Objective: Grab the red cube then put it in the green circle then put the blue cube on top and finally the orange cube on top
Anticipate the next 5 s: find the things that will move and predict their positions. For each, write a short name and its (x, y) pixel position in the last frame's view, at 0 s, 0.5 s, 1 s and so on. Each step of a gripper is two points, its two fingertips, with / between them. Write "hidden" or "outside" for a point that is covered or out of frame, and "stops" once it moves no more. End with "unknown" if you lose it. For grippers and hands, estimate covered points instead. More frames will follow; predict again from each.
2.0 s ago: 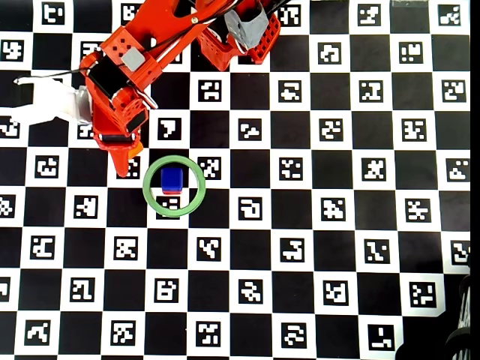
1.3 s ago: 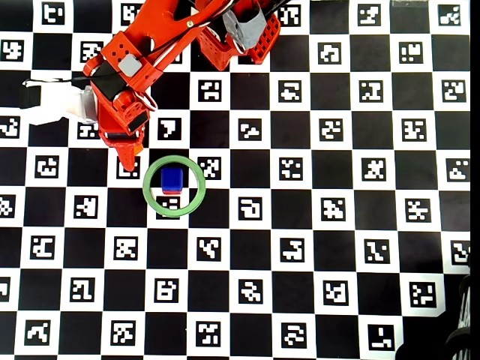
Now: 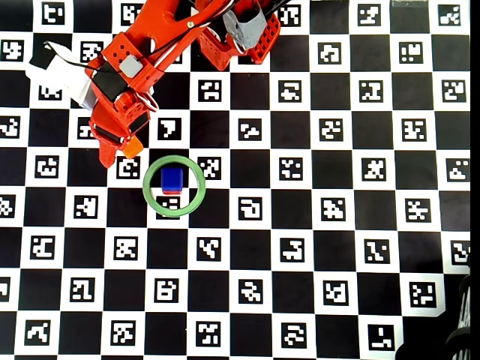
orange cube: (131, 147) (131, 147) (131, 147) (131, 147) (131, 147) (129, 147) (122, 142) (116, 137) (121, 142) (135, 151) hidden
red robot gripper: (107, 166)/(133, 133) (105, 163)/(135, 135) (108, 160)/(138, 137) (111, 159)/(138, 139) (118, 157)/(138, 140) (122, 154)/(136, 140) (116, 149)/(129, 135) (109, 144)/(122, 131) (115, 148)/(128, 135) (143, 166)/(154, 151) (168, 183)/(176, 166)

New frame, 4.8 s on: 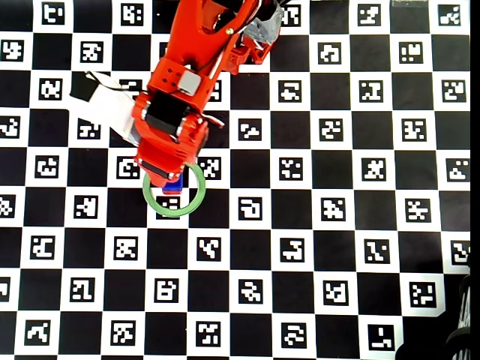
red robot gripper: (165, 180)/(173, 163) (172, 188)/(179, 170) (168, 187)/(174, 169) (169, 188)/(174, 169) (170, 188)/(173, 169) (171, 189)/(173, 169) (170, 190)/(172, 169) (167, 205)/(171, 169) (168, 205)/(171, 167) (170, 203)/(173, 165) (197, 193)/(200, 163)

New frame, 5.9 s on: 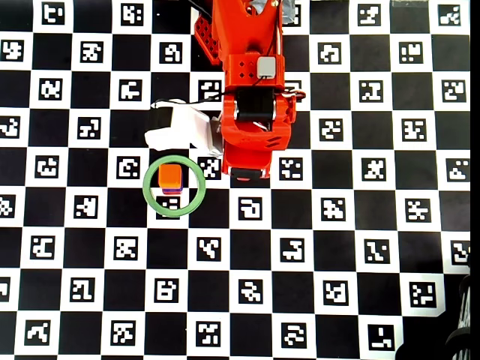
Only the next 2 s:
red robot gripper: (246, 174)/(247, 160) (249, 158)/(247, 150) (248, 149)/(244, 145) (246, 142)/(241, 140) (244, 137)/(238, 136)

